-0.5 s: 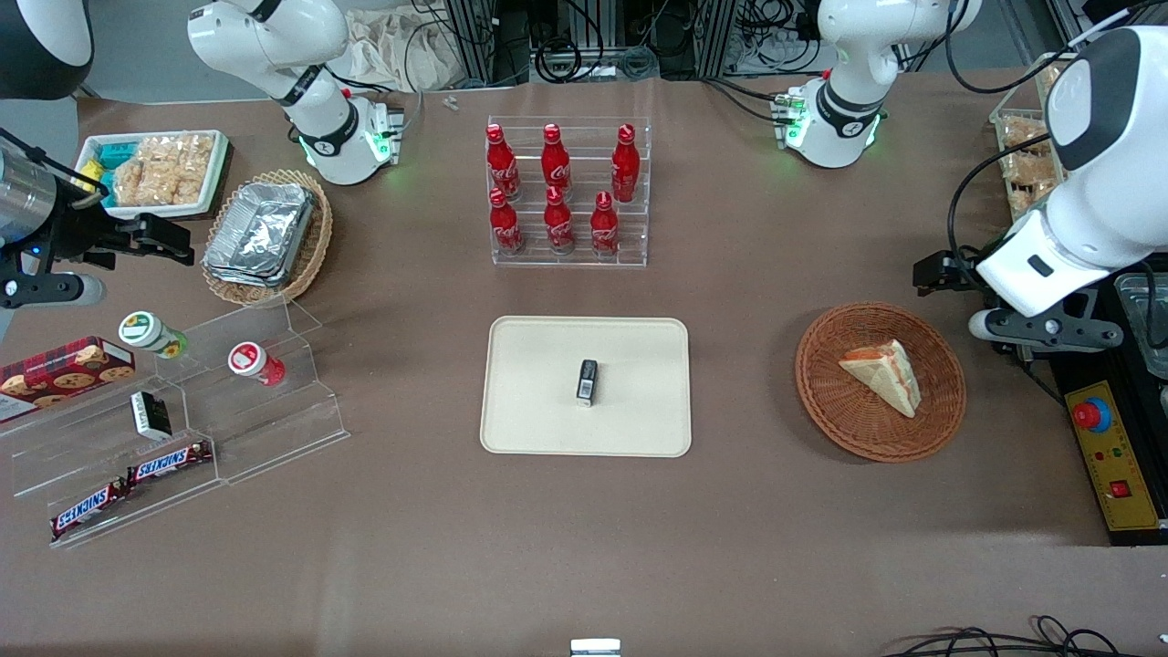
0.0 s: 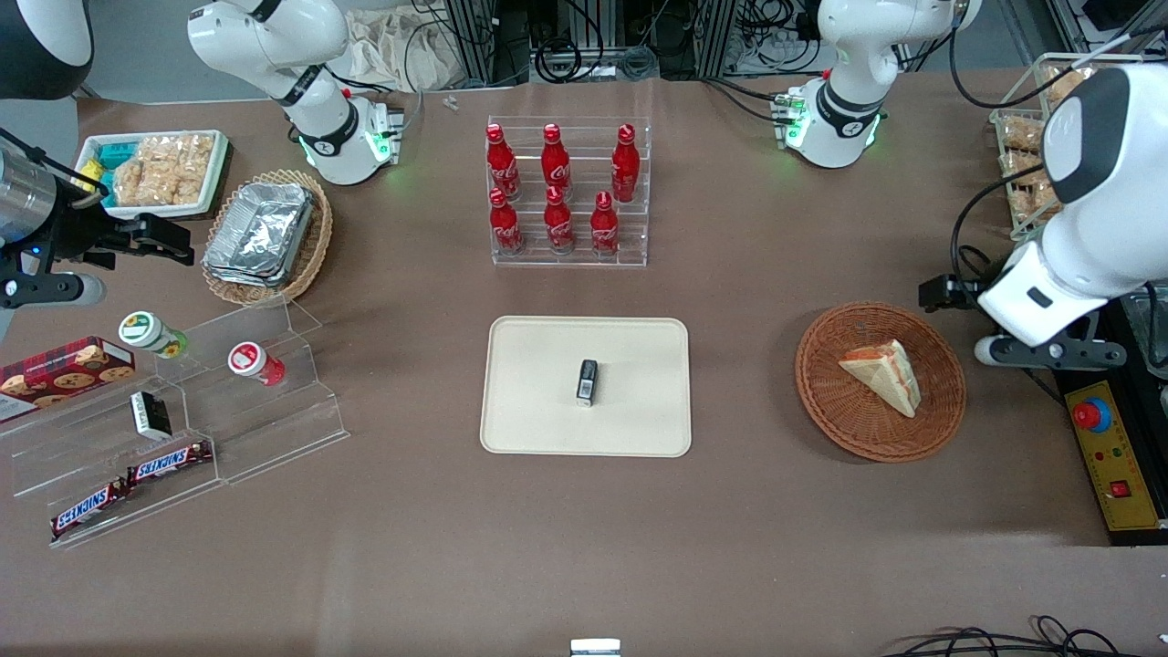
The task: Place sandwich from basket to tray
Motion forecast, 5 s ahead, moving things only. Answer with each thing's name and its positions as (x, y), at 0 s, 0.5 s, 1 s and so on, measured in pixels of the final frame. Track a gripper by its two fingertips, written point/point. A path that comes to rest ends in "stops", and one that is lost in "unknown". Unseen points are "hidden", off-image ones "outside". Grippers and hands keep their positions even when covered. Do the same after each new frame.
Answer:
triangular sandwich: (883, 374) (883, 374) (883, 374) (883, 374) (883, 374) (859, 372) (828, 369) (697, 379) (665, 385) stops
gripper: (928, 318)/(998, 319) (910, 385)/(956, 354) (891, 393)/(921, 353) (881, 389)/(909, 349) (872, 386)/(890, 358) (889, 383)/(898, 369) (861, 369)/(869, 359) (677, 371)/(688, 367) (661, 379)/(671, 378) (647, 377)/(673, 375) (687, 387)/(744, 375)

